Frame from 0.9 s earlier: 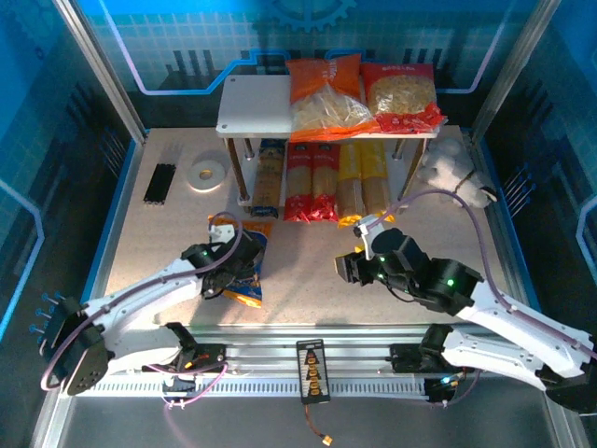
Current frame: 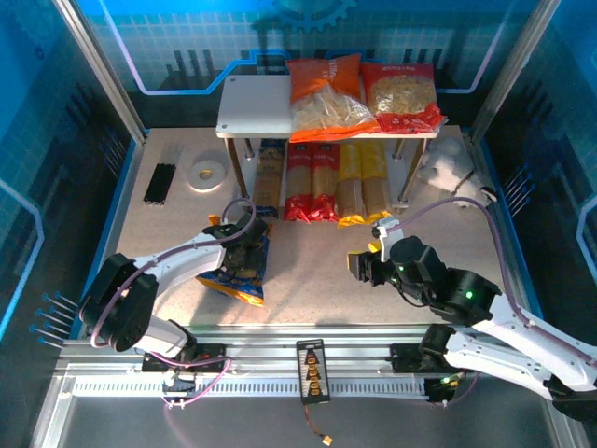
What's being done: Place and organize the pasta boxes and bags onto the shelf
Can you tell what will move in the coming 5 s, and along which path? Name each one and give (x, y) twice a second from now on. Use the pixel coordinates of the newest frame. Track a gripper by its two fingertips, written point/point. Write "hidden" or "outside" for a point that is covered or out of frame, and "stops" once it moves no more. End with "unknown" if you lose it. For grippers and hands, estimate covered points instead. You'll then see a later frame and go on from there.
blue and orange pasta bag: (235, 259) (236, 259) (237, 257) (230, 252) (223, 247) (218, 225) (214, 178) (237, 124) (256, 95) stops
robot's left gripper: (222, 263)/(253, 260) (230, 263)/(247, 261) (234, 262)/(243, 261) (232, 264)/(233, 264) (222, 249)/(222, 249) (198, 227)/(198, 227) (196, 173)/(196, 173) (223, 109)/(224, 109) (249, 81)/(249, 81) (257, 81)/(258, 82) (254, 85)/(263, 84)
robot's right gripper: (352, 253)/(370, 246) (347, 252)/(365, 244) (348, 251)/(366, 244) (348, 251)/(367, 244) (348, 252)/(366, 245) (346, 250)/(364, 244) (339, 256)/(357, 249) (331, 259)/(348, 252) (325, 260)/(342, 252) (333, 254)/(350, 247) (337, 256)/(353, 250)

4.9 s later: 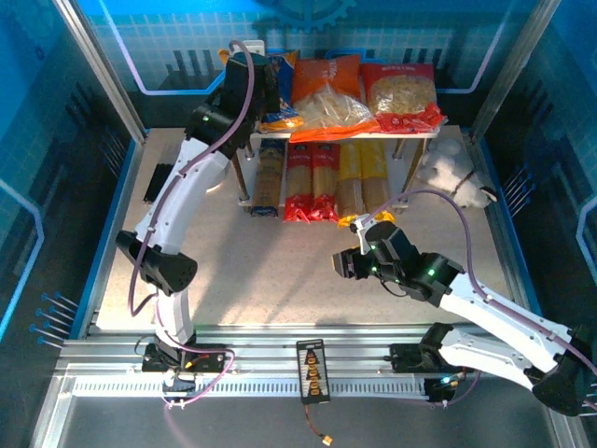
robot's left gripper: (258, 82)/(259, 82) (240, 91)/(280, 88) (231, 82)/(274, 82) (188, 150)/(232, 152) (190, 234)/(227, 233) (180, 226)/(214, 223) (194, 215)/(226, 215) (194, 210)/(227, 210) stops
robot's right gripper: (336, 256)/(353, 250) (338, 256)/(354, 250) (340, 257)/(359, 251) (356, 247)/(380, 241) (374, 247)/(400, 242) (375, 249)/(401, 244) (386, 245)/(418, 241) (416, 224)/(451, 231) (398, 211)/(432, 213) (393, 209)/(426, 208) (393, 209)/(425, 208)

